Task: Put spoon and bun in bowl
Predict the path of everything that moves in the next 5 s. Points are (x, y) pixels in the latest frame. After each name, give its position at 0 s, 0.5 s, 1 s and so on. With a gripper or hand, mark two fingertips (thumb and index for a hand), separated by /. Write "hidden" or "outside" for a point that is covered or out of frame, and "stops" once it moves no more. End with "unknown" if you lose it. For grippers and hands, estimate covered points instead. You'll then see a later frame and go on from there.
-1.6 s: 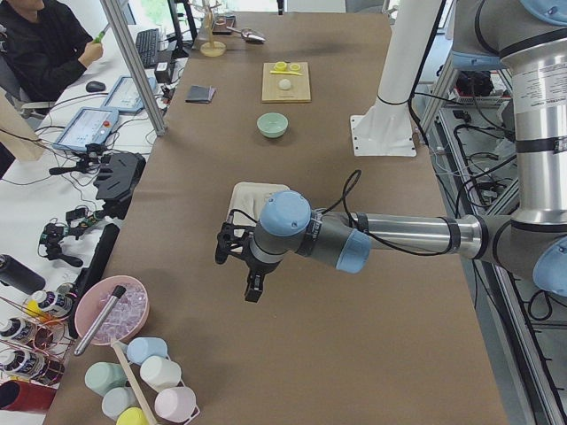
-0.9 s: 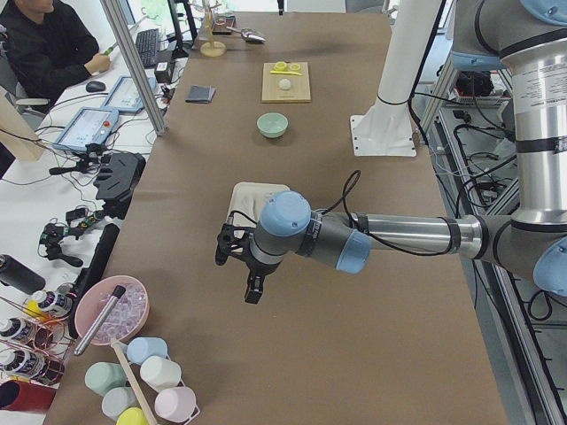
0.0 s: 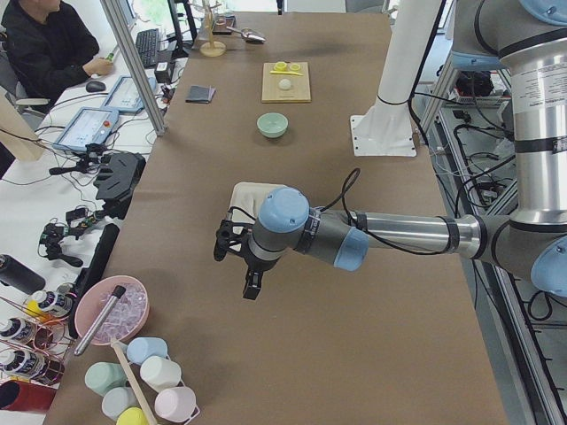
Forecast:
white spoon: (251, 209) (251, 209) (251, 209) (251, 209) (251, 209) (251, 209) (251, 209) (251, 209) (251, 209) (250, 207) (246, 182)
hand on the left: (107, 59)/(113, 64) (110, 60)/(116, 65) (113, 62)/(120, 67) (111, 66)/(117, 72) (107, 72)/(112, 79) (103, 78)/(107, 86) (108, 67)/(113, 72) (115, 52)/(120, 55) (128, 40)/(134, 43) (144, 32)/(153, 36) (144, 32)/(153, 36)
robot's left gripper: (247, 292)/(253, 259) (238, 266)/(248, 236) (228, 219)/(247, 198) (239, 191)/(260, 176) (238, 200)/(260, 191) (237, 209)/(258, 201) (237, 214)/(256, 207) (240, 215)/(256, 209) (245, 217)/(260, 212) (253, 218)/(260, 215) (253, 194)/(257, 192)
robot's right gripper: (281, 15)/(280, 7) (280, 14)/(279, 7) (277, 14)/(276, 6) (273, 16)/(270, 9) (273, 24)/(268, 17) (274, 39)/(269, 33) (273, 46)/(270, 40) stops

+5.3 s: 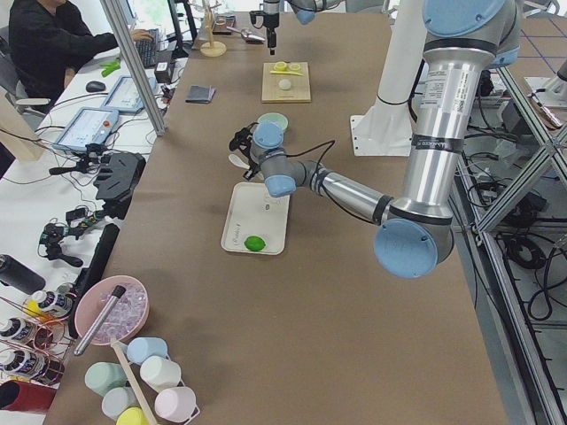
white spoon: (243, 165) (248, 144) (254, 123) (260, 122) (264, 119) (268, 116) (270, 113) (271, 112) (276, 118) (281, 125) hidden
hand on the left: (144, 32)/(153, 36) (105, 19)/(112, 18) (66, 6)/(71, 0) (58, 6)/(63, 0) (57, 6)/(62, 0) (57, 5)/(61, 0) (57, 4)/(61, 0) (57, 4)/(61, 0) (60, 4)/(65, 0) (65, 4)/(69, 0) (65, 4)/(69, 0)
robot's left gripper: (253, 174)/(256, 170) (256, 144)/(256, 140) (268, 128)/(269, 125) (274, 127)/(275, 124) (275, 126)/(276, 122) (279, 121)/(279, 117) (283, 119)/(283, 116) (283, 117)/(284, 114) (282, 118)/(282, 115) (281, 121)/(283, 110) (269, 134)/(276, 118)
robot's right gripper: (273, 55)/(270, 48) (280, 73)/(279, 65) (288, 88)/(287, 78) (286, 88)/(285, 78) (285, 88)/(284, 82) (279, 80)/(279, 77) (274, 78)/(274, 76) (273, 80)/(273, 79) (273, 82)/(273, 81) (274, 87)/(275, 86) (274, 97)/(274, 95)

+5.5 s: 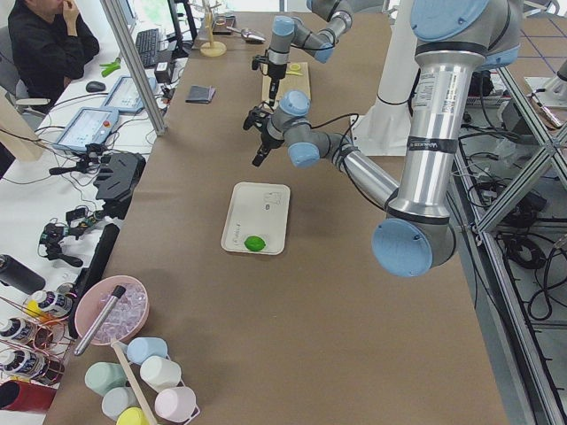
robot's left gripper: (255, 163)/(266, 146) (252, 175)/(264, 157) (250, 180)/(263, 164) (249, 182)/(261, 165) (243, 209)/(254, 191) (232, 244)/(246, 220) (237, 282)/(250, 253) (245, 292)/(254, 261) stops
robot's right gripper: (271, 106)/(272, 105) (271, 109)/(273, 103) (268, 107)/(272, 99) (263, 99)/(265, 90) (257, 70)/(258, 60) (256, 33)/(256, 23) (281, 13)/(280, 5) (288, 12)/(288, 5) stops

